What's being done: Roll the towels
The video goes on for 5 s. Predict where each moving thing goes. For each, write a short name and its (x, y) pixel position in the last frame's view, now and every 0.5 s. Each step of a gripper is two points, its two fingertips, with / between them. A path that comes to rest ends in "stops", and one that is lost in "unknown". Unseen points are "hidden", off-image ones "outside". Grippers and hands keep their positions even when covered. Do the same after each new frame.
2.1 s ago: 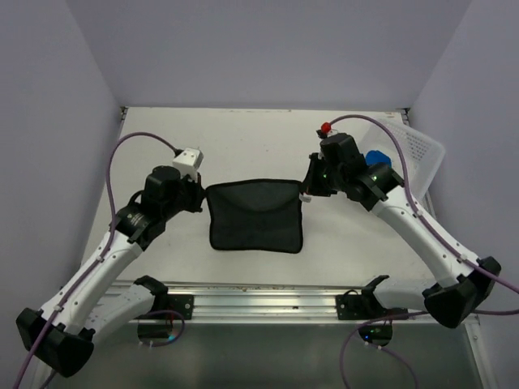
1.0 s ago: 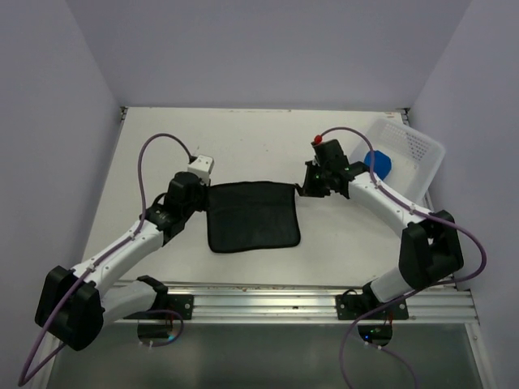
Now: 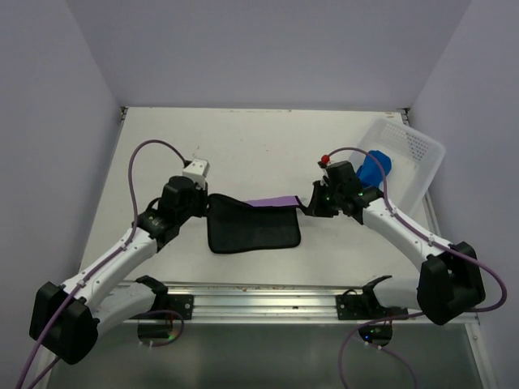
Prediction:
robot's left gripper: (208, 199)/(208, 199) (202, 205)/(202, 205) (194, 205)/(198, 205) (207, 215)/(211, 215) (209, 239)/(215, 237) (209, 245)/(215, 243) (209, 243)/(215, 241) (210, 241)/(212, 241) (213, 235)/(213, 235) stops
robot's right gripper: (307, 213)/(307, 213) (305, 225)/(305, 225) (307, 238)/(307, 238) (307, 243)/(307, 243) (307, 244)/(307, 244) (307, 244)/(307, 244) (307, 243)/(307, 243) (307, 244)/(307, 244) (307, 243)/(307, 243) (310, 242)/(310, 242) (311, 248)/(311, 248)

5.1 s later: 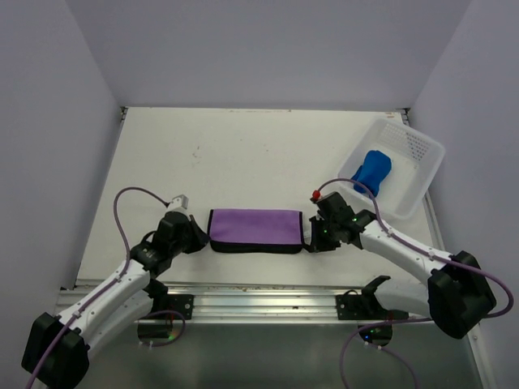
purple and black towel: (256, 231) (256, 232) (256, 232) (256, 232) (256, 232) (256, 232) (258, 232) (262, 232) (270, 233) (263, 230) (253, 232)
robot's left gripper: (209, 237)/(209, 237) (207, 241)/(211, 240) (213, 221)/(213, 221) (220, 211)/(220, 211) (218, 214)/(218, 214) (218, 214)/(218, 214) (217, 211)/(217, 211) (215, 208)/(215, 208) (217, 220)/(217, 220) (222, 223)/(222, 223) (224, 224)/(224, 224)
robot's right gripper: (310, 250)/(310, 250) (305, 253)/(315, 252) (304, 239)/(310, 239) (298, 235)/(306, 235) (296, 235)/(304, 235) (297, 238)/(300, 238) (298, 238)/(298, 238) (303, 238)/(304, 238) (312, 234)/(312, 234) (295, 224)/(295, 224) (263, 222)/(263, 222)

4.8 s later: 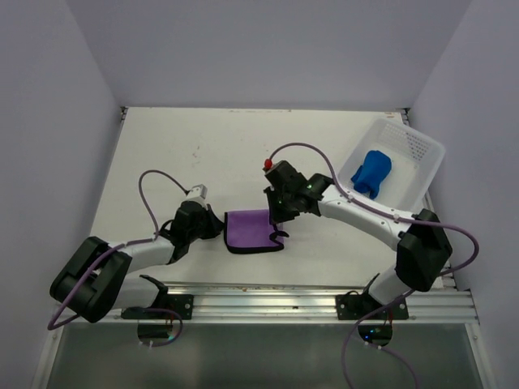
robot's left gripper: (223, 224)/(223, 224) (224, 225)/(224, 225) (224, 225)/(224, 225) (225, 225)/(225, 225) (225, 226)/(225, 226) (218, 219)/(218, 219) (221, 190)/(221, 190) (243, 197)/(243, 197) (241, 220)/(241, 220) (236, 224)/(236, 224) (236, 224)/(236, 224)
robot's right gripper: (271, 222)/(272, 222) (248, 224)/(249, 224) (235, 229)/(235, 229) (232, 234)/(233, 234) (224, 230)/(234, 227) (253, 209)/(253, 209) (262, 210)/(262, 210) (262, 218)/(262, 218) (262, 218)/(262, 218) (264, 211)/(266, 211) (267, 245)/(267, 245)

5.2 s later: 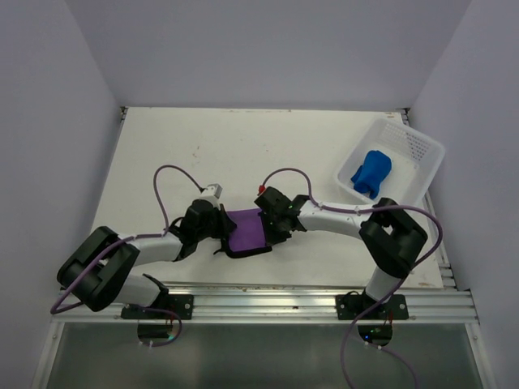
robot's left gripper: (235, 224)/(235, 224) (235, 225)/(235, 225) (235, 226)/(235, 226) (235, 226)/(235, 226) (251, 206)/(253, 205) (264, 208)/(267, 206) (267, 204)/(272, 203) (269, 207)/(275, 207) (264, 205)/(271, 205) (263, 199)/(271, 199) (260, 207)/(269, 207)
robot's right gripper: (266, 244)/(268, 244) (265, 242)/(273, 242) (262, 247)/(269, 247) (268, 247)/(268, 247) (279, 246)/(279, 246) (279, 244)/(279, 244) (274, 242)/(274, 242) stops

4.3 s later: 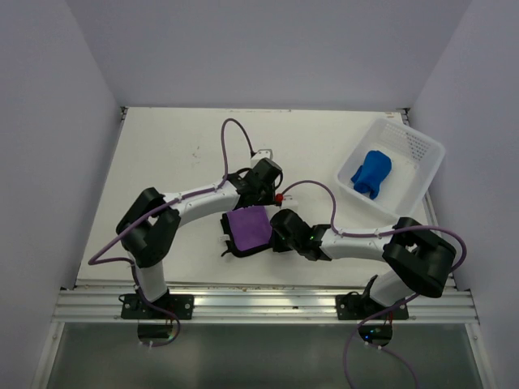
purple and black towel: (247, 232) (247, 232) (247, 232) (249, 232) (252, 235) (251, 239) (249, 244) (246, 249) (243, 253) stops
robot's left gripper: (265, 198)/(273, 198) (261, 205)/(270, 205) (261, 208)/(268, 208) (263, 207)/(263, 207) (260, 209)/(260, 209) (261, 210)/(261, 210) (256, 215)/(256, 215) (248, 227)/(248, 227) (241, 226)/(241, 226) stops
robot's right gripper: (271, 242)/(271, 242) (271, 242)/(271, 242) (271, 242)/(271, 242) (271, 242)/(271, 242) (281, 242)/(281, 242) (276, 247)/(276, 247) (275, 253)/(275, 253) (271, 263)/(271, 262) (264, 274)/(270, 265) (269, 248)/(275, 244) (266, 249)/(272, 248)

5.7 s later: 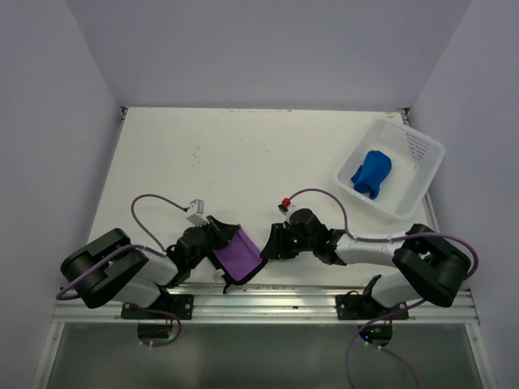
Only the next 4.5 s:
robot's left gripper: (238, 225)/(238, 225) (239, 224)/(239, 224) (236, 224)/(236, 224) (230, 216)/(236, 213) (252, 217)/(257, 213) (250, 229)/(255, 227) (246, 232)/(252, 230) stops
robot's right gripper: (260, 256)/(267, 255) (258, 263)/(260, 262) (259, 261)/(259, 261) (268, 263)/(268, 263) stops

